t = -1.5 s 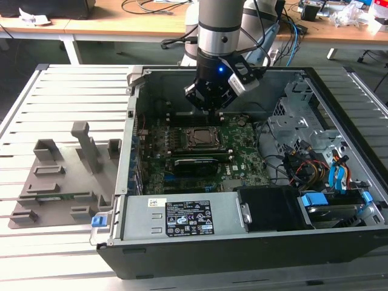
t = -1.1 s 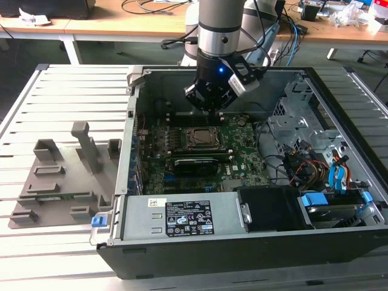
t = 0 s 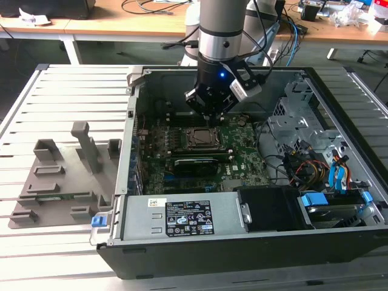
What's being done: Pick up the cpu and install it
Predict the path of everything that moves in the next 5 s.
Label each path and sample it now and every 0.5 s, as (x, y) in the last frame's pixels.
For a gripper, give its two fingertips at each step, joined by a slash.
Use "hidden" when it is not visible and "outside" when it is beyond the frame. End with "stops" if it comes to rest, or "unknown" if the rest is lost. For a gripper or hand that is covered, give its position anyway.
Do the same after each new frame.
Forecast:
gripper: (211, 130)/(211, 130) (211, 132)/(211, 132) (211, 133)/(211, 133) (212, 135)/(211, 135) (212, 139)/(212, 139) (212, 141)/(212, 141) (213, 145)/(213, 145) (213, 146)/(212, 146) (211, 144)/(211, 144) (208, 146)/(208, 146) (203, 146)/(203, 146)

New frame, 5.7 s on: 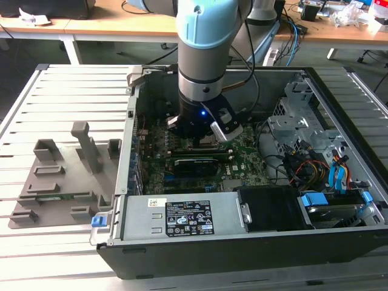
gripper: (196, 148)/(196, 148) (192, 148)/(191, 148) (188, 149)/(188, 149) (185, 149)/(185, 149) stops

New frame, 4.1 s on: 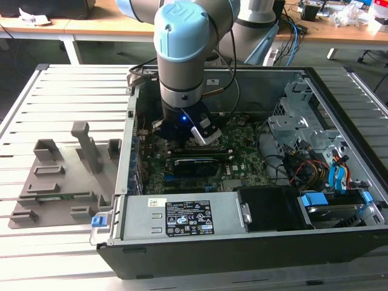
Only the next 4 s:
gripper: (183, 149)/(183, 149) (183, 149)/(183, 149) (183, 149)/(183, 149) (184, 146)/(184, 146) (187, 145)/(187, 145) (197, 145)/(197, 145) (203, 142)/(202, 142) (204, 137)/(204, 137) (205, 134)/(204, 134)

